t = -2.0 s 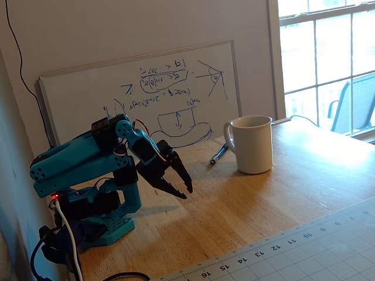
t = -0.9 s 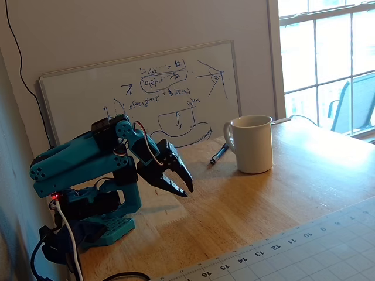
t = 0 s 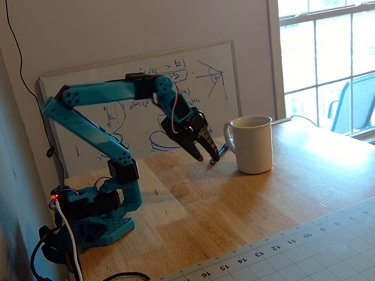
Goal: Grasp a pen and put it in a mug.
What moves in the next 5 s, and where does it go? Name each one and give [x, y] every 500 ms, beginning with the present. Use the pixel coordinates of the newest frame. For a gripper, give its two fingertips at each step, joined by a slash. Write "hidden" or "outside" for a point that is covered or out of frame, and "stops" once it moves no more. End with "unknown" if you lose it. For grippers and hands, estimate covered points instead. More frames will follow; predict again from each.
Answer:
blue pen: [222, 150] [222, 150] [222, 150] [222, 150] [222, 150] [222, 150] [221, 151] [215, 151] [207, 137] [198, 119] [190, 101]
gripper: [204, 162]/[217, 161] [211, 155]/[222, 157] [205, 148]/[214, 151] [219, 135]/[228, 138] [225, 143]/[234, 147] [216, 144]/[225, 147] [214, 150]/[223, 153] [213, 149]/[215, 150] [208, 148]/[210, 149] [191, 132]/[193, 132] [188, 104]/[191, 103]

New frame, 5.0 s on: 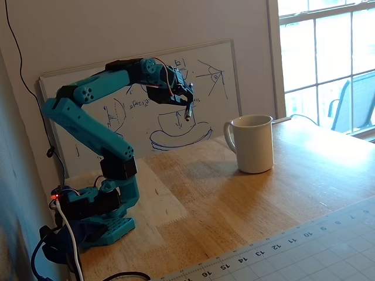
blue pen: [190, 101] [206, 94] [222, 86] [238, 78] [245, 96] [248, 110] [252, 127] [257, 132] stops
gripper: [188, 104]/[191, 103] [198, 98]/[199, 96] [224, 85]/[223, 82] [241, 78]/[239, 76] [250, 98]/[248, 97] [250, 112]/[248, 111] [248, 112]/[238, 106] [242, 83]/[234, 69] [225, 88]/[225, 66] [213, 122]/[216, 100] [192, 176]/[198, 167]

